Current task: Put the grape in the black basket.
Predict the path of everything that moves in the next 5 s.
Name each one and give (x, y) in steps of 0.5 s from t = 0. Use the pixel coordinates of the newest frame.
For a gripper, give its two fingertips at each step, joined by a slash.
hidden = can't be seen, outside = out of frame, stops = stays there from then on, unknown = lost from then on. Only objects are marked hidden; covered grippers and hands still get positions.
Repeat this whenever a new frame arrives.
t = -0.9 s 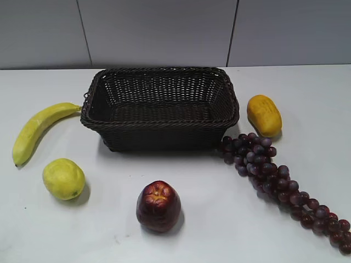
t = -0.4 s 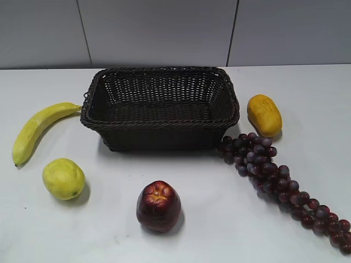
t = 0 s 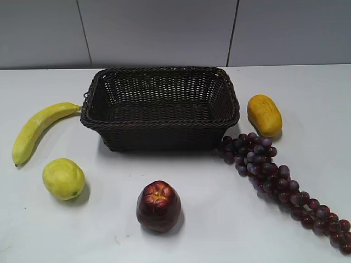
bunch of purple grapes: (281, 186) (281, 186) (281, 186) (281, 186) (281, 186) (282, 187) (272, 154) (253, 94) (235, 34) (201, 52) (177, 92)
robot's right gripper: outside outside outside (286, 135)/(321, 130) (243, 168)/(273, 160) (242, 172)/(259, 168) (246, 170)/(260, 167) (263, 95)/(278, 91) outside (172, 26)/(185, 24) (169, 93)/(180, 91)

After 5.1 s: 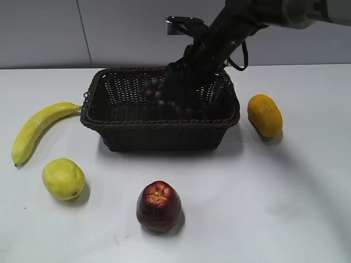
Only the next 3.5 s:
bunch of purple grapes: (175, 101) (165, 109) stops
robot's right gripper: (166, 96)/(183, 93) (183, 33)/(208, 30) (290, 23)/(320, 22) (349, 70)/outside outside outside stops

